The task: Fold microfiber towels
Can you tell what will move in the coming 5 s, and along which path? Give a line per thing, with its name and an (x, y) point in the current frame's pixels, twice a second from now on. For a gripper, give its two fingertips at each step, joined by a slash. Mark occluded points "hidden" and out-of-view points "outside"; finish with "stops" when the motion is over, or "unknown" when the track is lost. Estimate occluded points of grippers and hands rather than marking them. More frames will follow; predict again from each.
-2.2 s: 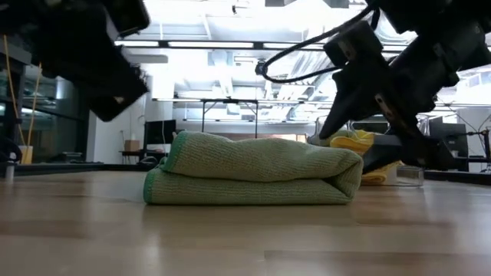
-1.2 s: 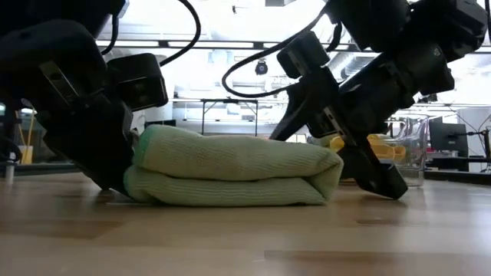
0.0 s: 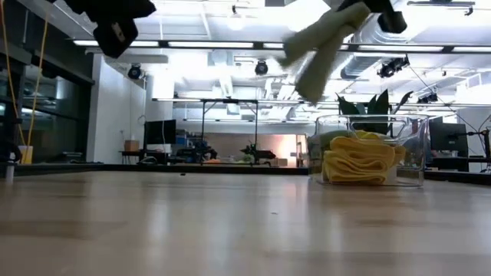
green microfiber towel: (321, 50) (317, 49) (320, 58) (324, 67) (311, 88) (357, 109) (369, 125) (372, 135) (375, 140) (378, 138) (377, 143)
robot's left gripper: outside (151, 5)/(151, 5) (149, 5)/(149, 5) (150, 6)/(150, 6) (158, 19)/(158, 19) (157, 18)/(157, 18) (157, 19)/(157, 19) stops
robot's right gripper: (333, 20)/(333, 21) (334, 27)/(334, 27) (341, 57)/(341, 57) (340, 37)/(340, 37) (324, 54)/(324, 54) (379, 90)/(379, 90) (395, 114)/(395, 114) (394, 137)/(395, 138) (390, 133)/(409, 137) (376, 100)/(391, 104) (387, 138)/(388, 139)

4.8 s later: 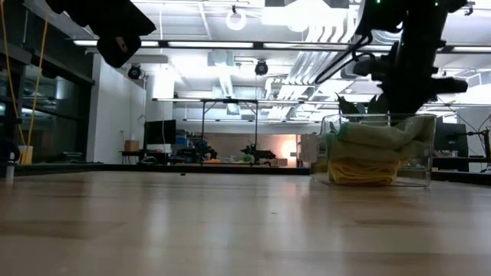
robot's left gripper: (153, 17)/(153, 17) (153, 13)/(153, 13) outside outside (119, 10)/(119, 10) (119, 41)/(119, 41) (120, 42)/(120, 42) stops
robot's right gripper: (395, 127)/(398, 128) (382, 119)/(382, 119) (350, 35)/(351, 35) (348, 5)/(348, 5) outside (346, 5)/(346, 5) (367, 32)/(367, 32) (393, 55)/(393, 55) (396, 61)/(396, 61) stops

